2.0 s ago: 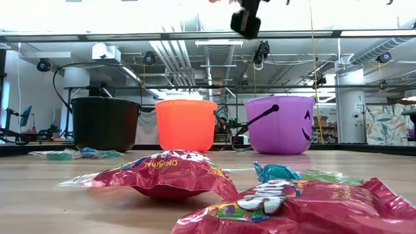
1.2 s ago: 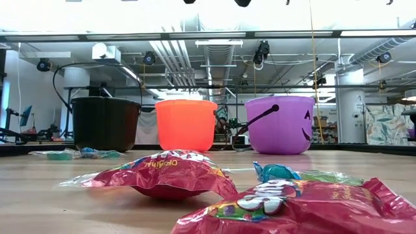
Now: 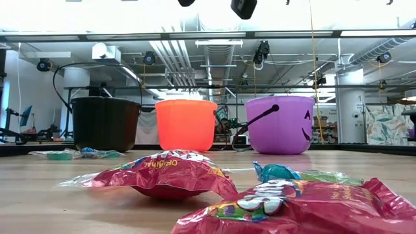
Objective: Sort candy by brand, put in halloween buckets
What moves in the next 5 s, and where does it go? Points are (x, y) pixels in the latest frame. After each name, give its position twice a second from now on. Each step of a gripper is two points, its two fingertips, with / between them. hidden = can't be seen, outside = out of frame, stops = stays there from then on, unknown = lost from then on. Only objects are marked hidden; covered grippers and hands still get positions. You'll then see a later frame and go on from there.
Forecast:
red candy in clear wrapper: hidden (161, 23) (114, 63) hidden hidden hidden hidden hidden hidden hidden hidden
robot's left gripper: outside (158, 27)/(158, 27) (107, 63)/(107, 63) (104, 74)/(107, 73) (150, 27)/(151, 23) outside (166, 3)/outside (168, 5)/(168, 0) (169, 3)/outside outside outside
robot's right gripper: outside (222, 0)/(223, 17) (222, 5)/(224, 22) (225, 9)/(227, 26) outside/(319, 14) outside outside outside outside (328, 100)/(329, 101) outside

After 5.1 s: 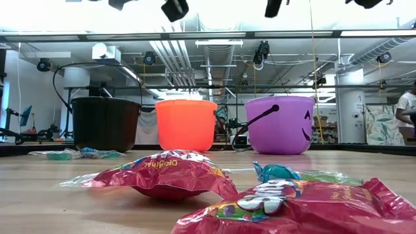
yellow candy in clear wrapper: hidden hidden hidden hidden hidden hidden (105, 78) (105, 90) hidden hidden hidden
robot's left gripper: outside outside outside outside outside (152, 52)/(152, 51) (105, 77)/(106, 77) (101, 79)/(106, 78) (142, 44)/(146, 38) (152, 25)/(155, 18) (152, 25)/(154, 18)
robot's right gripper: outside outside outside outside outside outside/(236, 10) (223, 14)/(229, 25) (228, 16)/(234, 29) (353, 12)/(367, 33) outside outside

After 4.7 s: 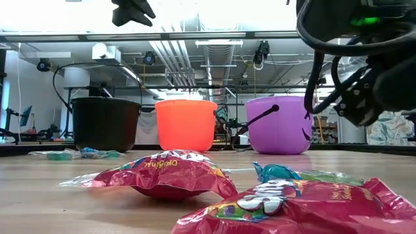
blue lollipop: hidden hidden (355, 137) (224, 79) (188, 87) (185, 97) hidden hidden hidden hidden hidden
robot's left gripper: (152, 24)/(154, 18) (152, 25)/(154, 18) (152, 25)/(155, 18) (155, 17)/(157, 9) (154, 13)/(158, 4) (154, 12)/(158, 3) (154, 12)/(158, 3) (152, 14)/(155, 5) (109, 21)/(110, 8) (35, 92)/(22, 87) (58, 138)/(49, 140)
robot's right gripper: outside outside (327, 116)/(327, 116) (205, 54)/(205, 54) (187, 77)/(187, 77) (183, 86)/(183, 86) (184, 87)/(184, 88) (185, 90)/(187, 91) (202, 51)/(205, 57) (213, 22)/(217, 28) (213, 36)/(217, 43)

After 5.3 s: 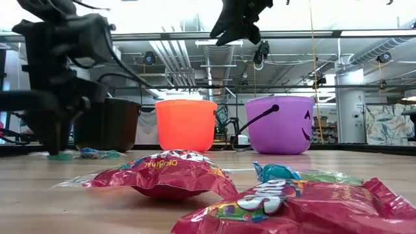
green candy in clear wrapper: (57, 155) (80, 112) (103, 69) (112, 59) (103, 91) hidden hidden hidden hidden hidden hidden
red Skittles packet: (165, 175) (165, 175) (165, 175) (165, 175) (165, 175) (165, 175) (165, 175) (153, 168) (168, 111) (230, 48) (274, 82)
robot's left gripper: (61, 152)/(54, 155) (77, 146)/(77, 146) (132, 44)/(132, 44) (113, 57)/(113, 57) (108, 85)/(109, 85) (132, 50)/(135, 46) outside outside outside outside outside
robot's right gripper: (213, 37)/(217, 44) (215, 39)/(220, 46) (217, 40)/(222, 47) (216, 38)/(221, 46) (225, 36)/(231, 46) outside/(227, 19) (210, 72)/(222, 101) (199, 161)/(214, 171) (191, 66)/(192, 67) (244, 44)/(244, 44) (282, 81)/(282, 81)

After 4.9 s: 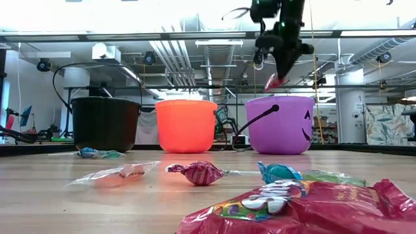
robot's right gripper: (282, 79)/(282, 79) (280, 82)/(287, 83) (268, 72)/(276, 75) (268, 72)/(275, 75) (268, 72)/(275, 75) (267, 71)/(274, 74) (267, 69)/(273, 73) (260, 36)/(259, 48) outside outside outside

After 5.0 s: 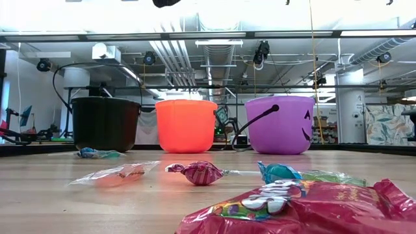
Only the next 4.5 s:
red Skittles packet: hidden (251, 47) (272, 82) hidden hidden hidden hidden hidden hidden hidden
magenta lollipop: (205, 173) (205, 173) (205, 173) (205, 173) (205, 173) (205, 173) (205, 173) (205, 173) (205, 173) (189, 142)
robot's left gripper: outside outside (123, 23)/(131, 9) (102, 51)/(105, 41) outside outside (8, 29)/outside (41, 28)/(19, 10) (42, 40)/(26, 26) (50, 29)/(36, 15)
robot's right gripper: outside (258, 44)/(258, 44) (280, 86)/(282, 86) (276, 79)/(283, 82) (271, 68)/(277, 72) (270, 37)/(269, 49) (267, 1)/(264, 23) (224, 71)/(226, 89) (229, 169)/(231, 171) (212, 164)/(212, 165)

